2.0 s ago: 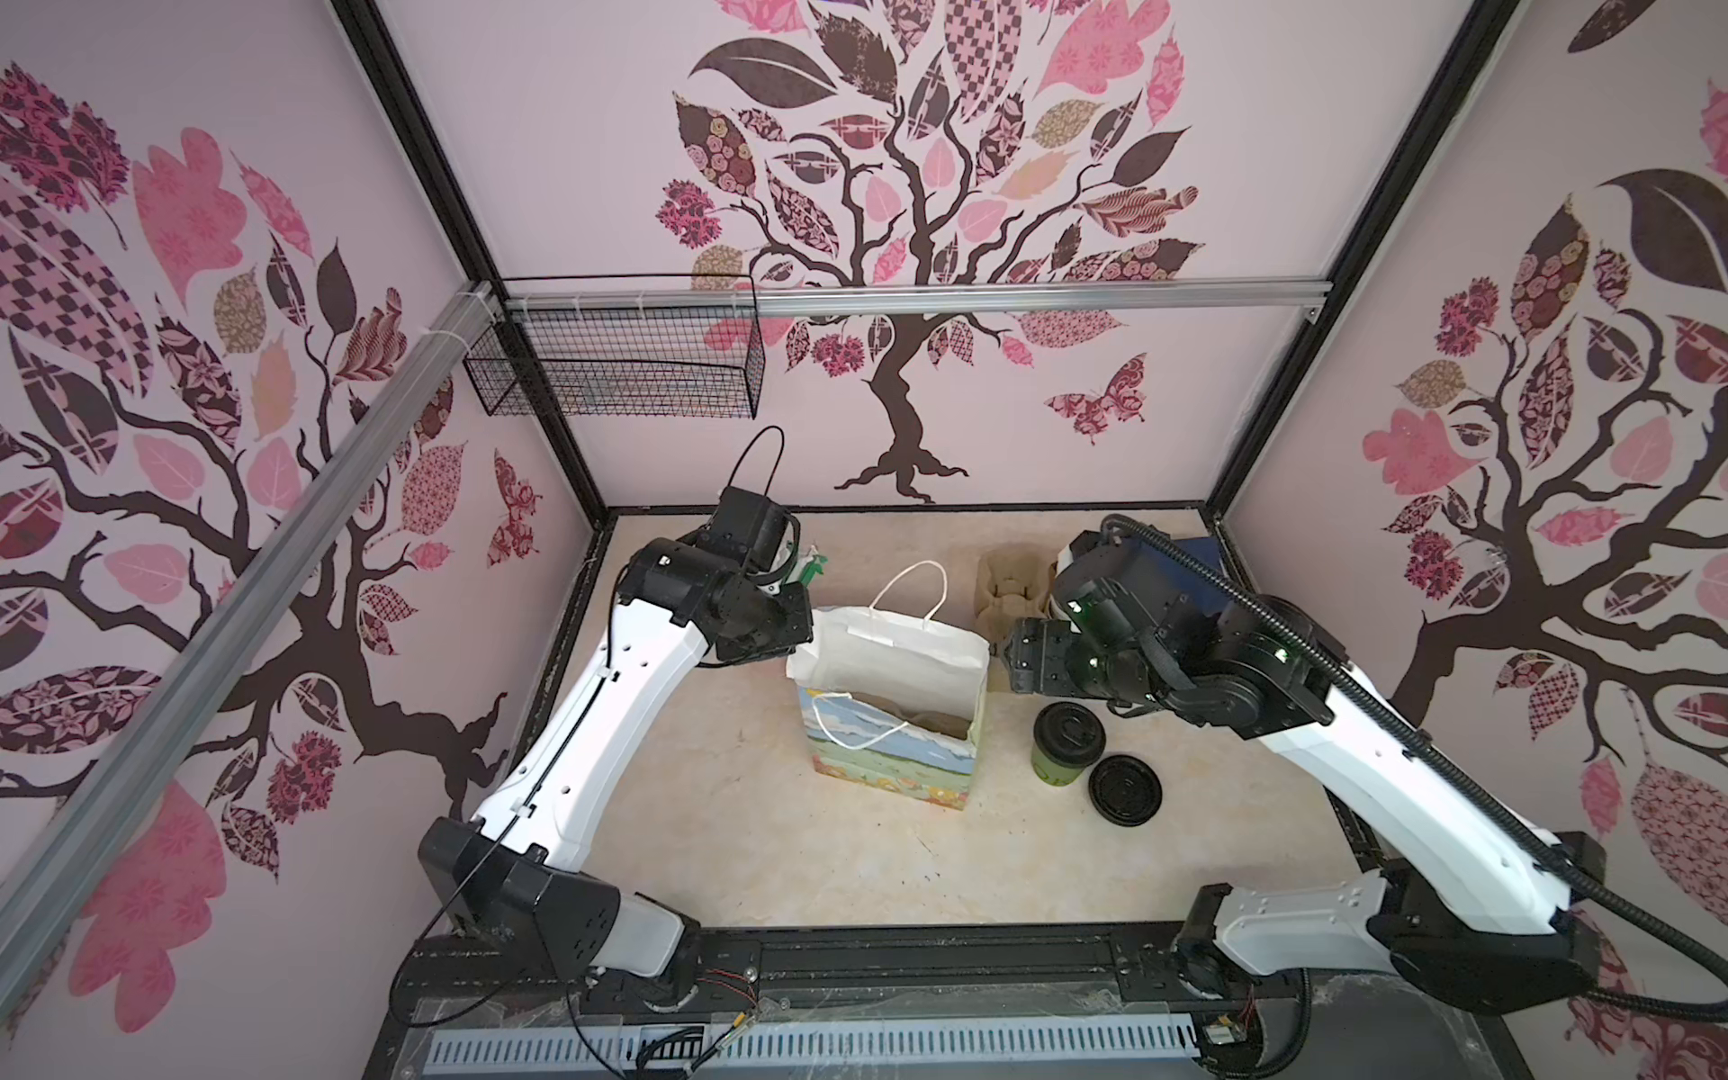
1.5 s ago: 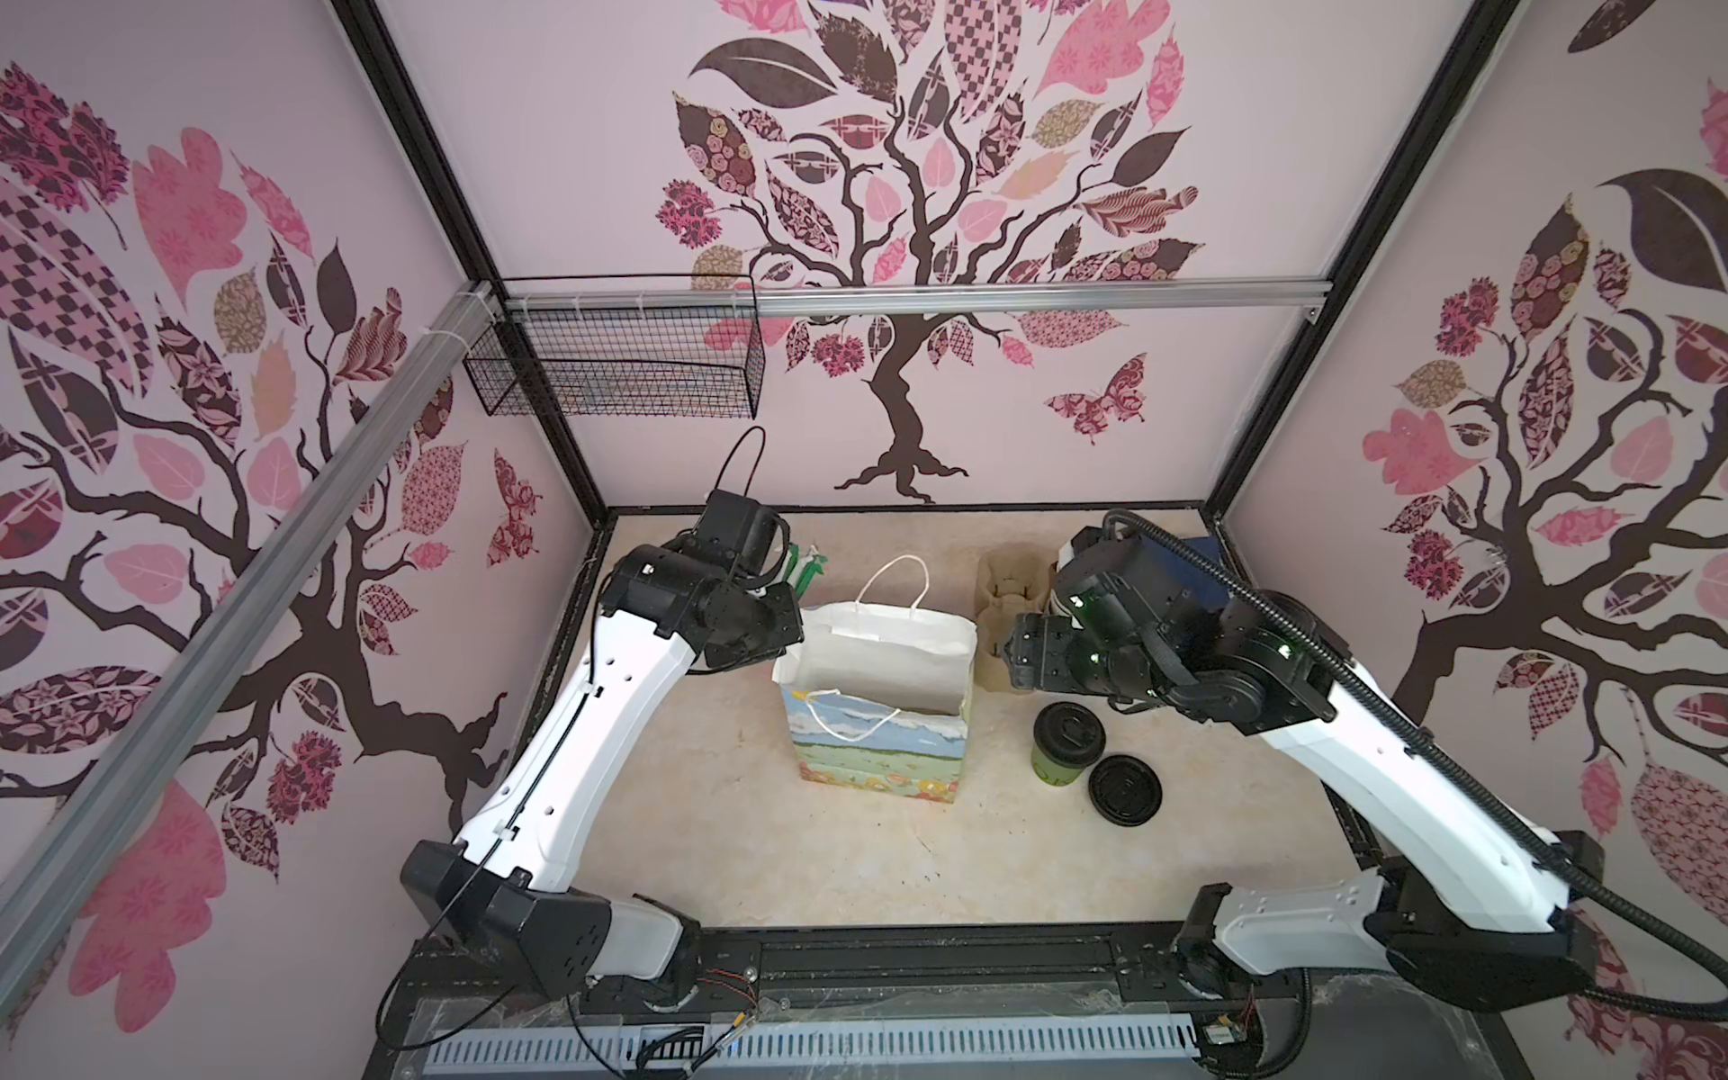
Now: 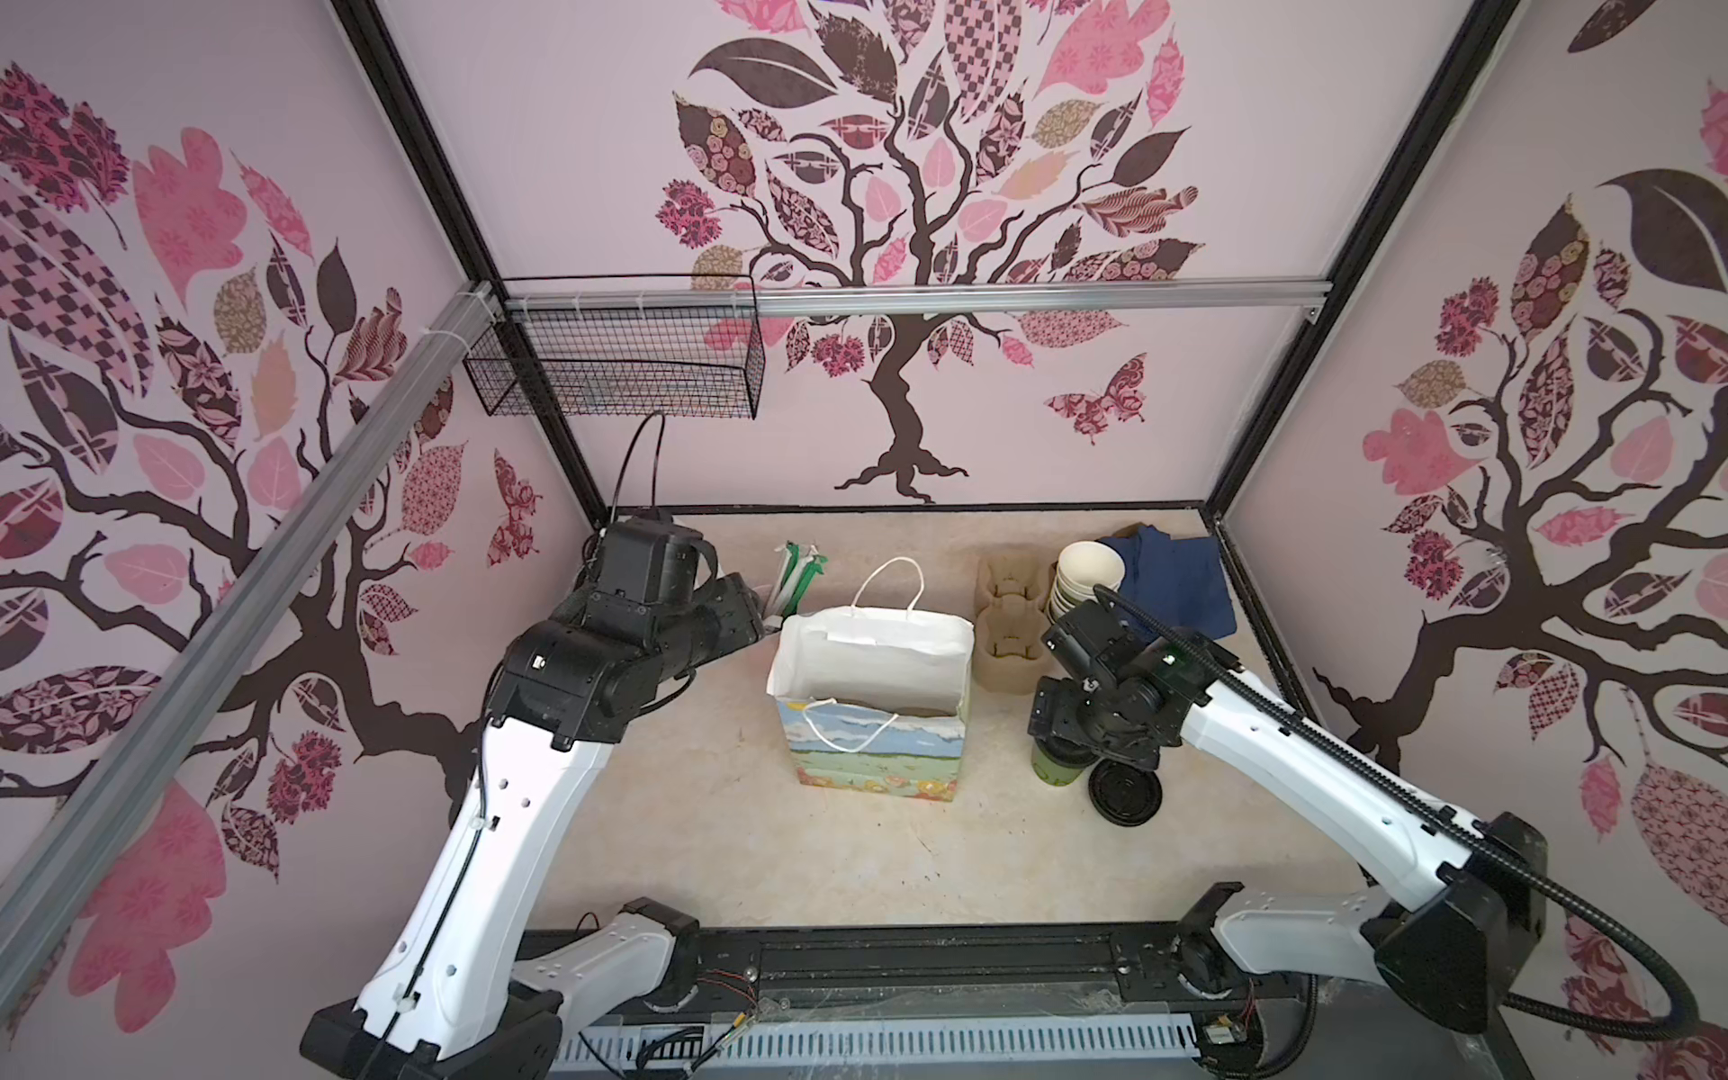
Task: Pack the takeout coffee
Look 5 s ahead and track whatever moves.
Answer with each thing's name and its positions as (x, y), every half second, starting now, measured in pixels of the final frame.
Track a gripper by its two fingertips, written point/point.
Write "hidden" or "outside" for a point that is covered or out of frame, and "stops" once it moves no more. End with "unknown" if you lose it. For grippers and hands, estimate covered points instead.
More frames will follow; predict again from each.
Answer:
green cup with black lid: (1067, 742) (1067, 742) (1067, 742) (1067, 742) (1067, 742) (1067, 742) (1070, 727) (1075, 708) (1079, 688) (1062, 621) (988, 586)
robot's right gripper: (1040, 723)/(1115, 745) (1043, 728)/(1113, 740) (1037, 719)/(1111, 732) (1036, 724)/(1109, 735) (1036, 735)/(1109, 744) (1036, 735)/(1108, 744) (1037, 733)/(1108, 743) (1039, 734)/(1105, 743) (1052, 691)/(1120, 703) (1053, 611)/(1120, 613) (976, 606)/(1027, 570)

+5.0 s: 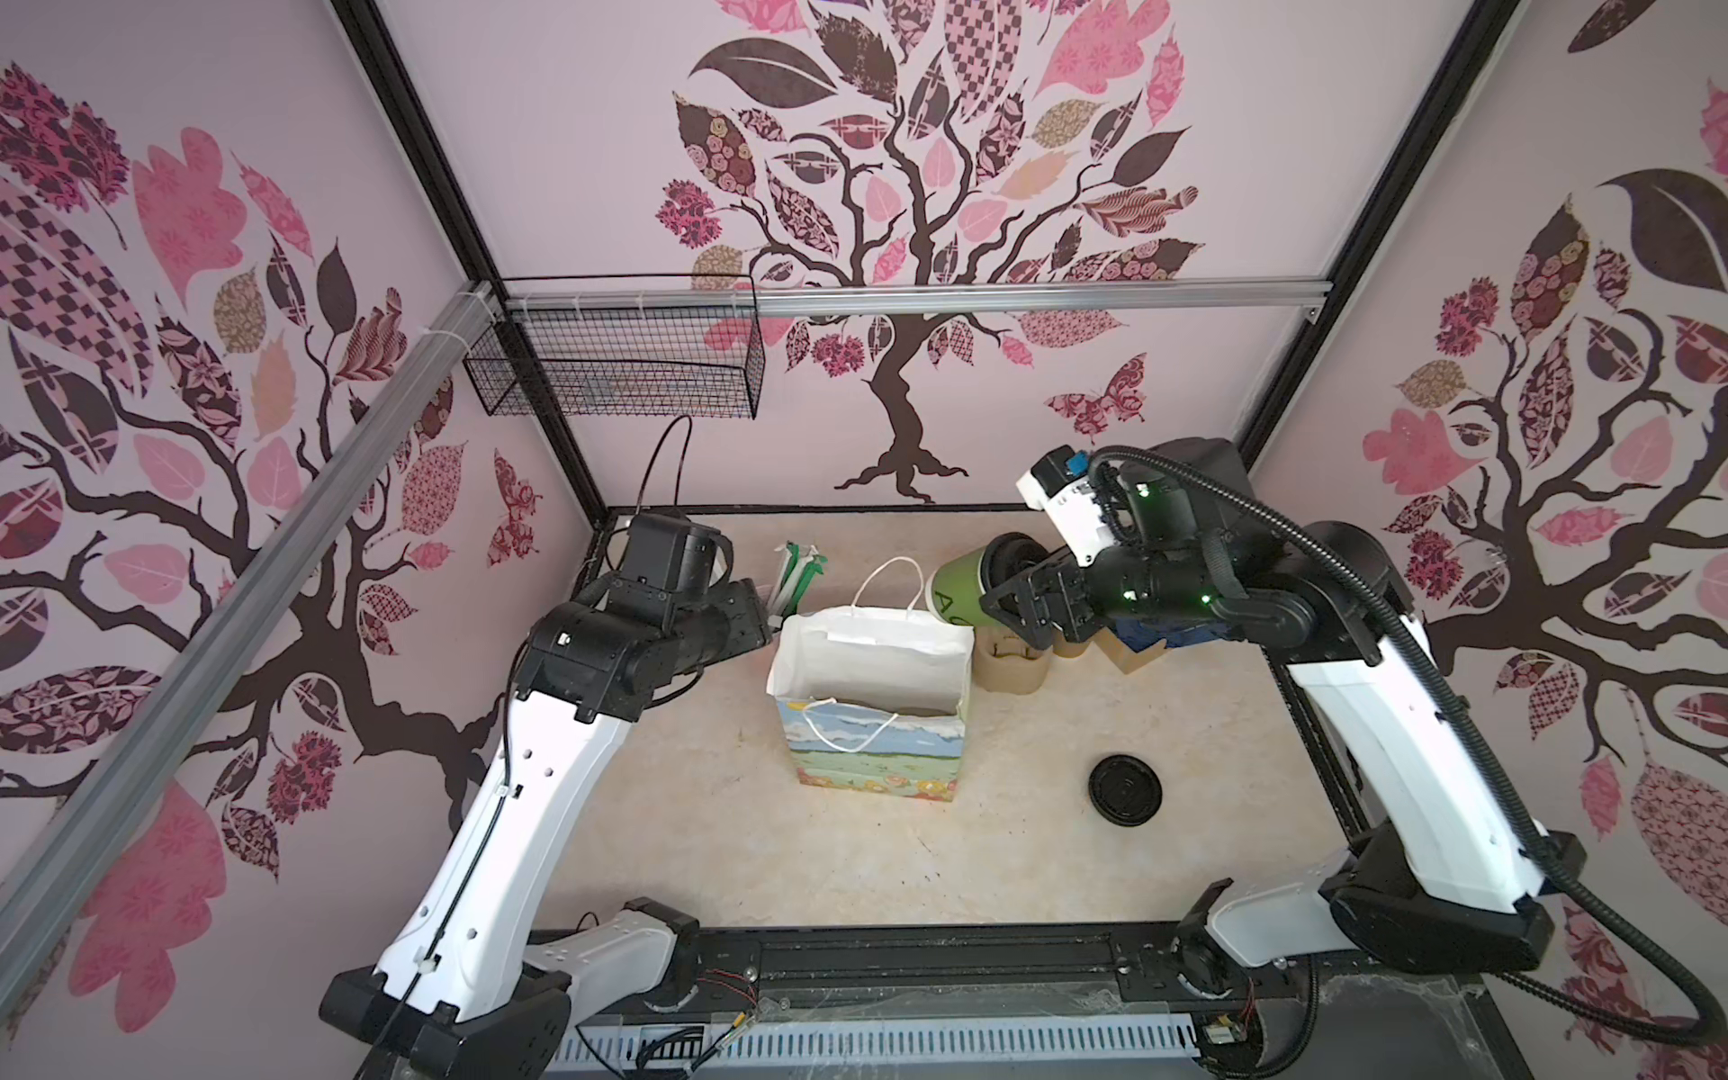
patterned paper bag: (875, 699) (875, 699) (875, 700) (879, 703) (884, 711) (896, 748) (899, 769) stops
green cup with black lid: (988, 586) (912, 631) (896, 650) (894, 659) hidden (940, 737) (940, 753) (939, 770) (938, 780) (937, 786) hidden
robot's left gripper: (713, 627)/(762, 610) (721, 641)/(770, 625) (751, 661)/(791, 652) (770, 670)/(790, 666) (790, 674)/(791, 674) (806, 713)/(807, 713) (810, 731)/(812, 731) stops
robot's right gripper: (982, 604)/(1035, 569) (904, 661)/(945, 611) (886, 674)/(926, 623) (884, 678)/(922, 627) (890, 696)/(928, 643) (923, 744)/(957, 684) (931, 780)/(954, 712) (934, 800)/(952, 732) (936, 815)/(952, 749) (931, 822)/(948, 758) (925, 827)/(943, 765)

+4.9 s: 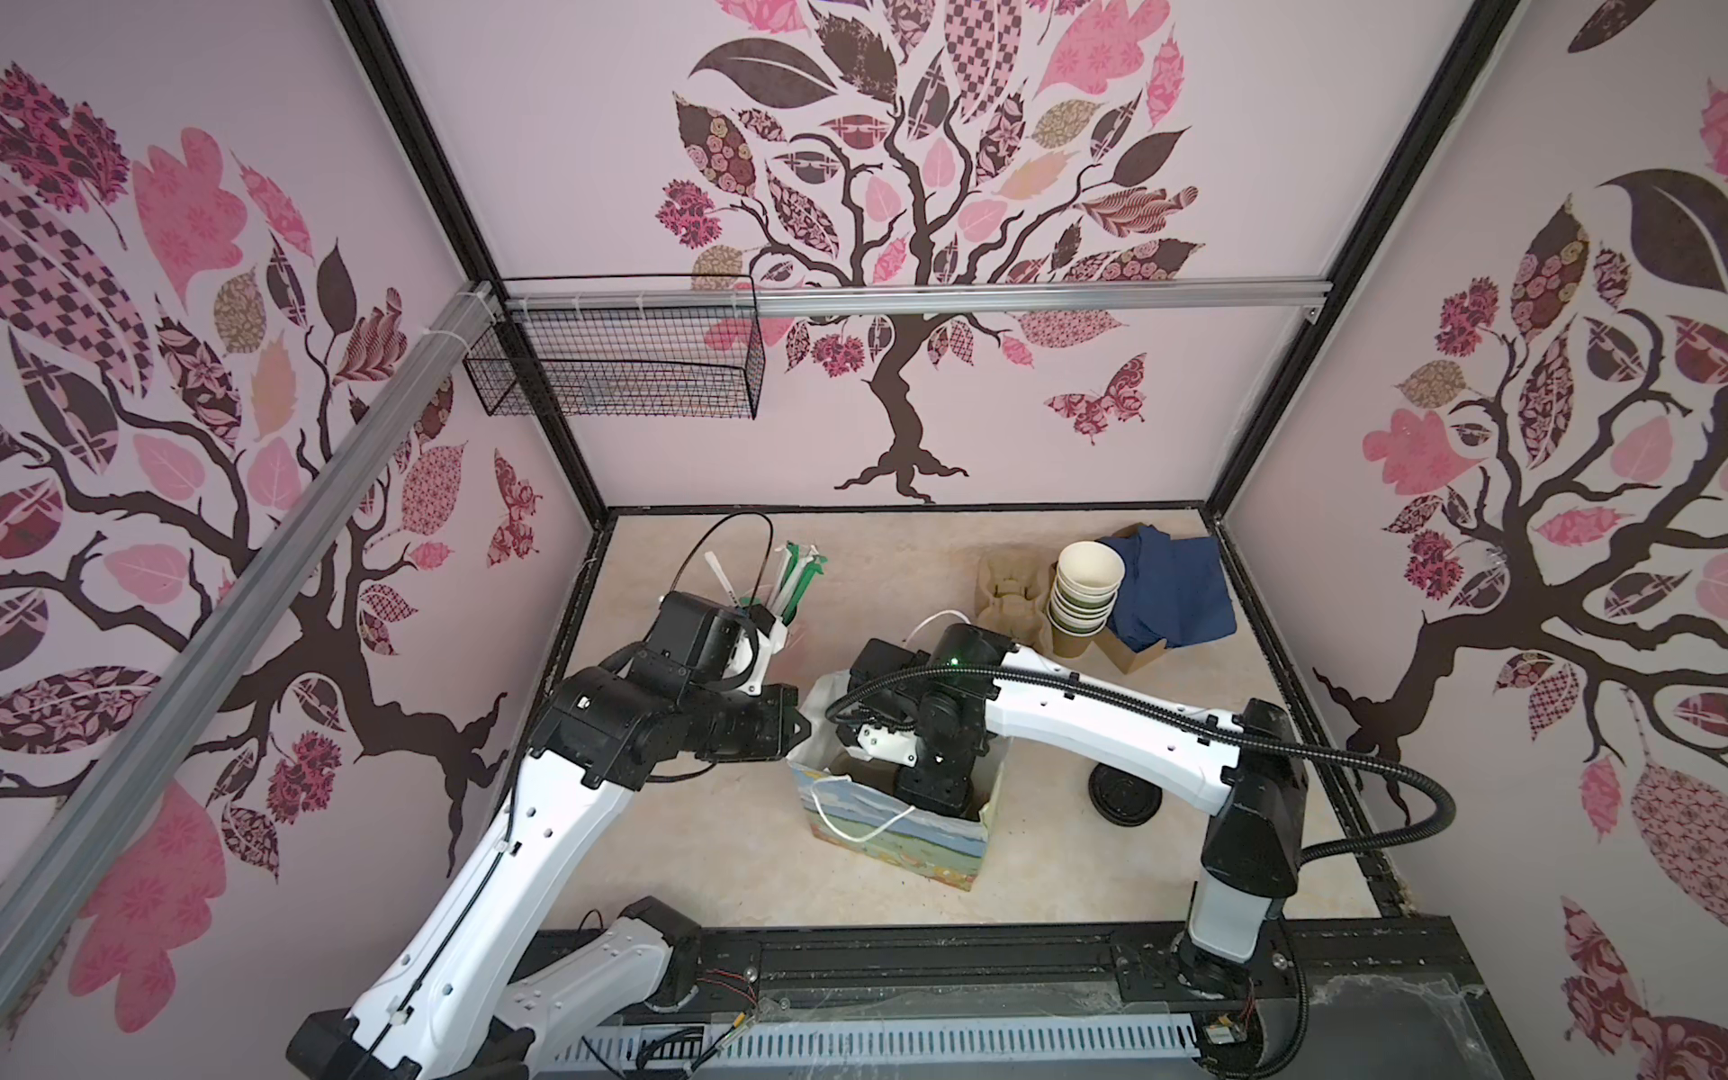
robot's right gripper: (924, 826)/(942, 764) (924, 834)/(943, 773) (926, 836)/(945, 775) (926, 840)/(946, 781) (921, 843)/(941, 784) (913, 841)/(934, 783) (904, 841)/(927, 784) stops

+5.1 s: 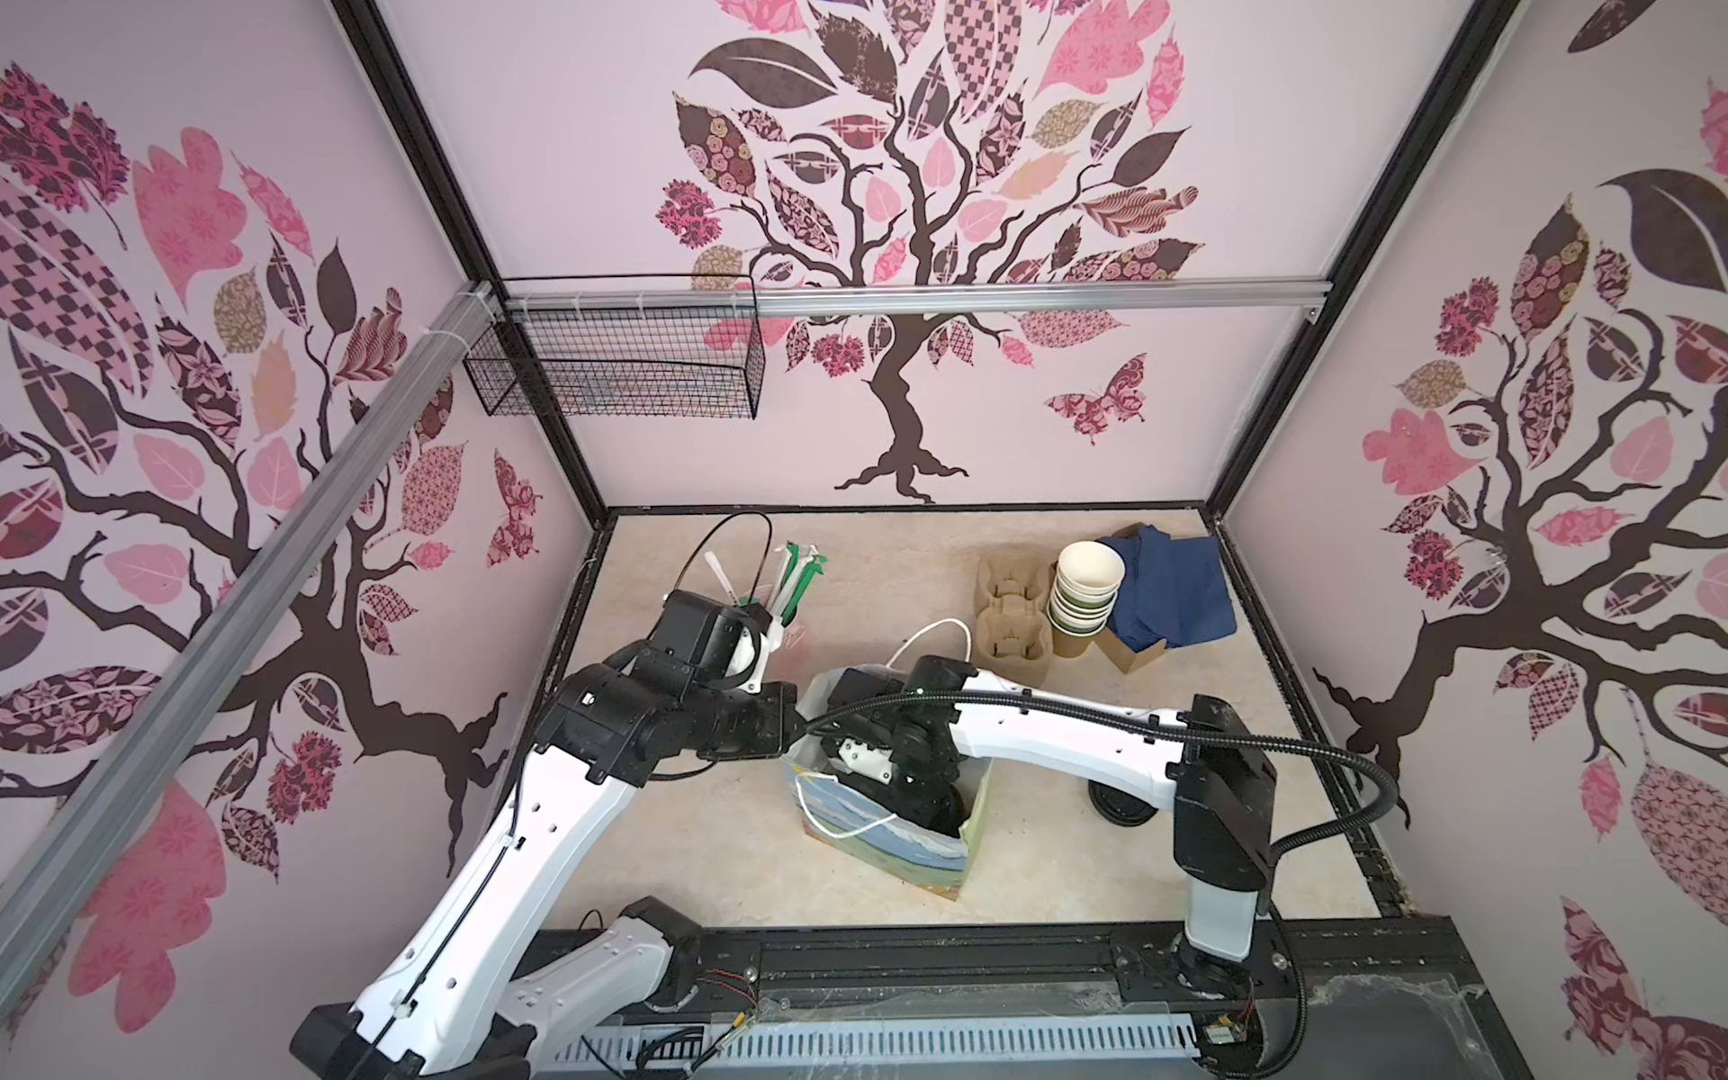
robot's left gripper: (803, 729)/(804, 729) (803, 730)/(804, 730) (802, 731)/(804, 731) (802, 731)/(804, 731) (806, 718)/(808, 718) (807, 719)/(809, 719) (806, 721)/(808, 721) (806, 721)/(807, 720) (804, 712)/(805, 712) (786, 684)/(817, 684) (724, 680)/(778, 667)
robot's right gripper: (893, 847)/(924, 781) (885, 842)/(917, 775) (886, 828)/(921, 761) (881, 821)/(918, 754) (886, 831)/(919, 760) (880, 838)/(903, 764) (872, 815)/(900, 739) (873, 747)/(920, 678) (1003, 662)/(1068, 656) (948, 710)/(998, 689) (946, 722)/(983, 701)

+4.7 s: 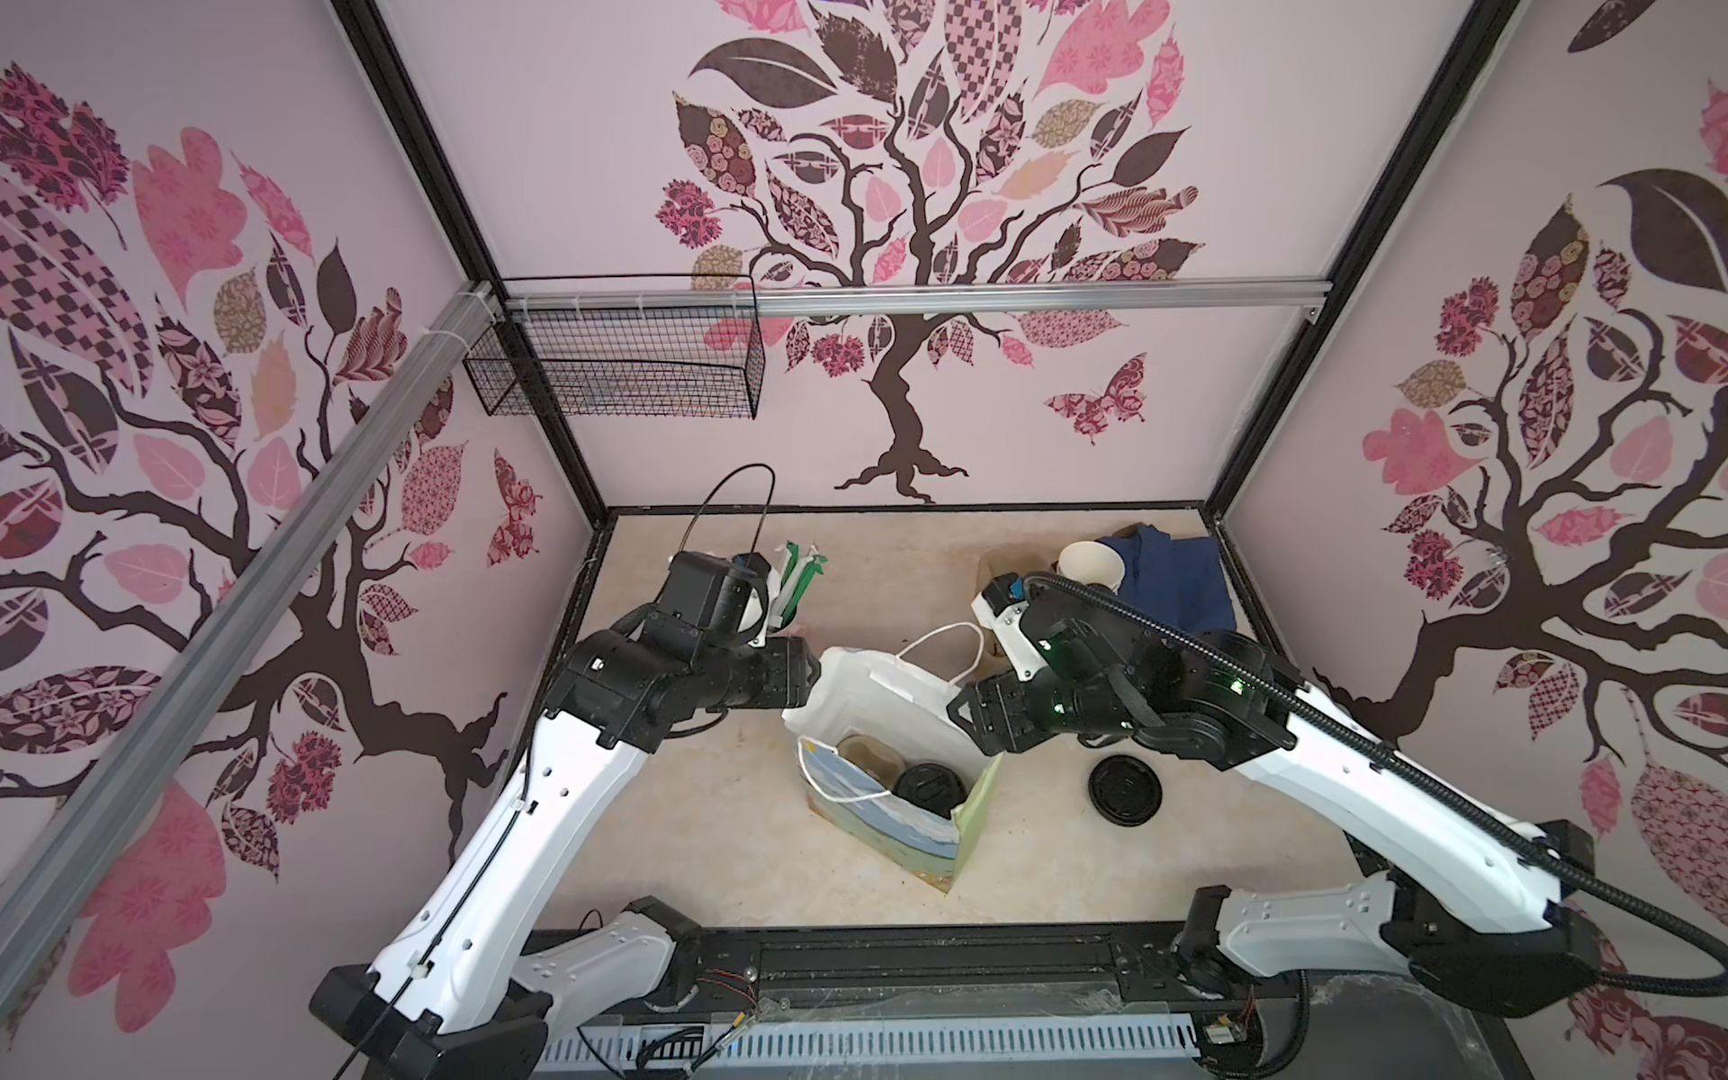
patterned paper bag: (894, 767) (894, 767) (894, 767) (894, 765) (896, 748) (898, 731) stops
green cup with black lid: (926, 799) (926, 799) (926, 799) (925, 797) (917, 784) (908, 770) stops
brown cardboard cup carrier: (896, 780) (896, 780) (896, 780) (896, 778) (895, 763) (894, 747) stops
robot's left gripper: (775, 670)/(818, 670) (717, 709)/(770, 688) (755, 735)/(800, 696) (771, 742)/(804, 706) (779, 728)/(817, 686) (739, 705)/(784, 662) (718, 688)/(769, 651) (713, 667)/(768, 636) (674, 660)/(728, 631) (696, 634)/(737, 614) (706, 627)/(755, 598)
robot's right gripper: (950, 711)/(999, 689) (943, 717)/(975, 699) (939, 706)/(961, 692) (941, 697)/(953, 691) (946, 686)/(947, 686) (949, 682)/(954, 681) (941, 688)/(997, 682) (964, 644)/(1019, 632) (978, 616)/(1032, 611) (991, 627)/(1045, 626) (951, 635)/(999, 623)

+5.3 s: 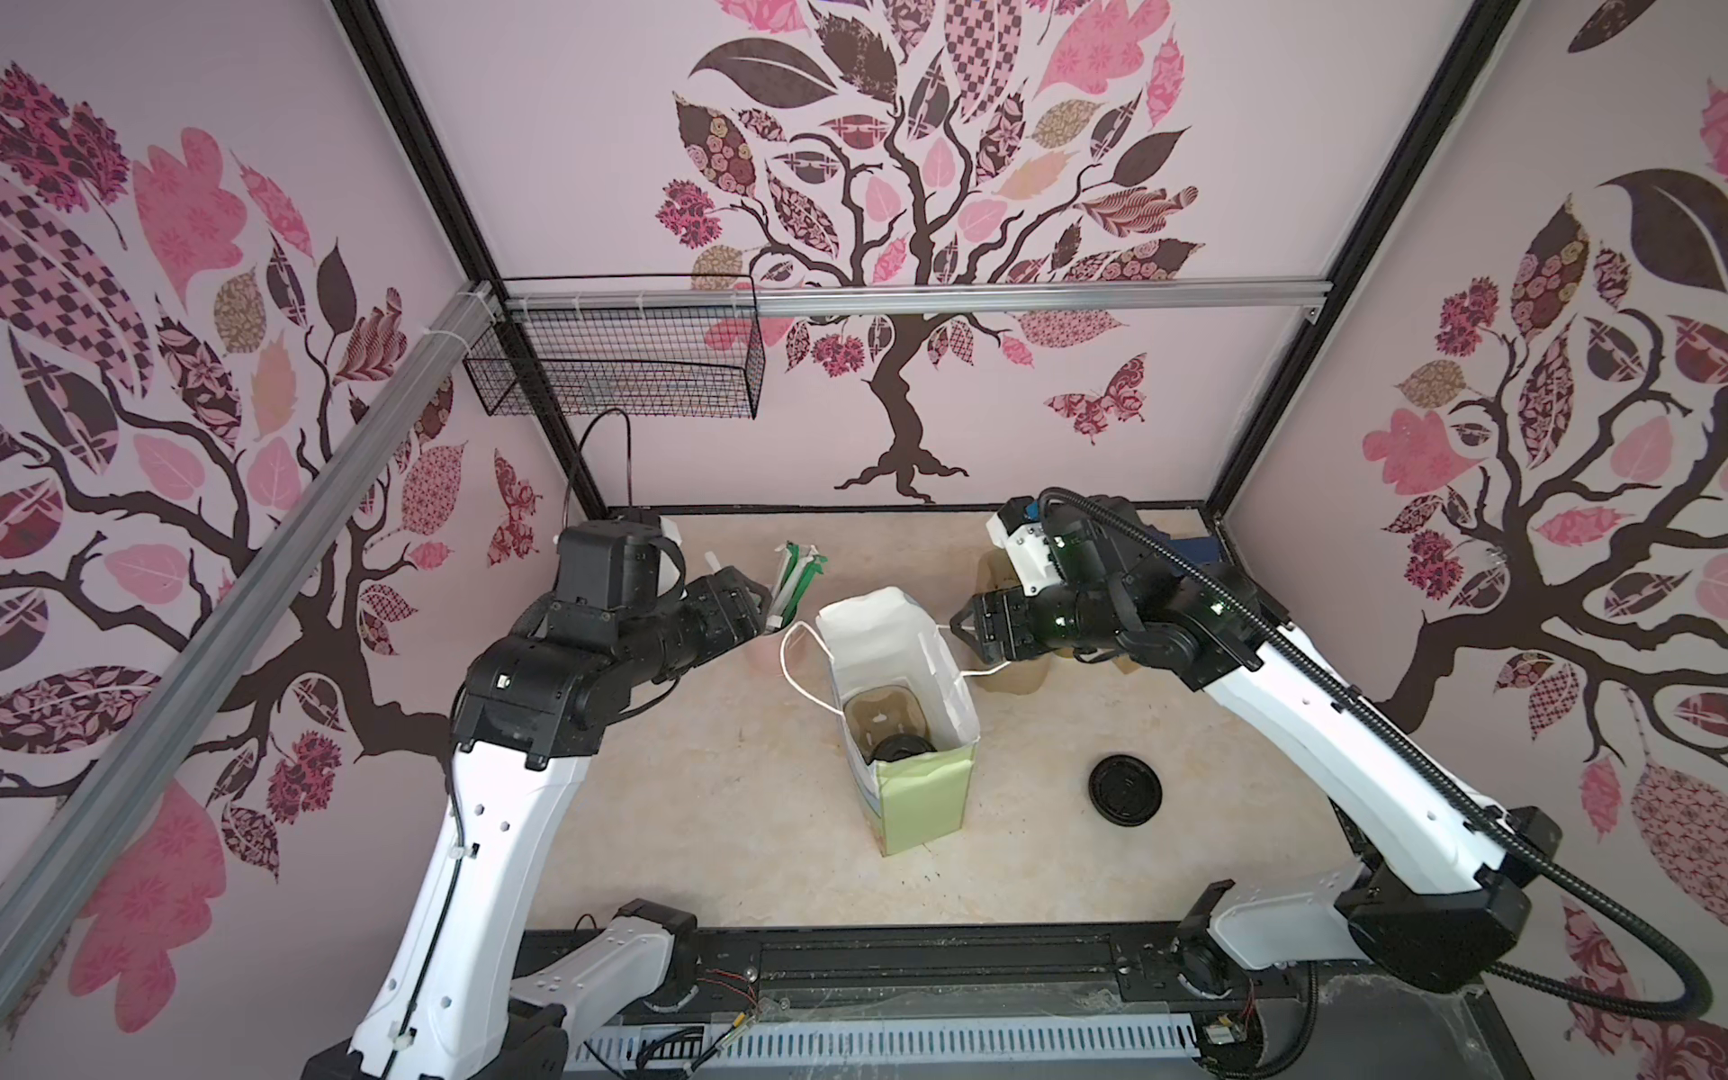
green straw: (778, 591) (778, 591) (778, 591) (778, 591) (755, 579) (703, 539) (752, 529) (793, 535) (815, 556) (872, 587) (910, 607)
robot's left gripper: (714, 623)/(766, 595) (704, 621)/(749, 596) (732, 612)/(758, 597) (746, 595)/(754, 590) (745, 575)/(747, 574) (690, 493)/(692, 492) (726, 462)/(728, 461) (780, 467)/(781, 466) (802, 470)/(804, 469) (721, 492)/(777, 449) (693, 586)/(753, 535)
robot's right gripper: (953, 624)/(1003, 611) (1011, 587)/(1067, 589) (1024, 590)/(1079, 595) (1031, 588)/(1086, 595) (1031, 588)/(1086, 595) (1021, 585)/(1074, 589) (880, 541)/(909, 498) (795, 550)/(813, 507) (794, 517)/(796, 511) (861, 550)/(862, 548) (910, 552)/(914, 550)

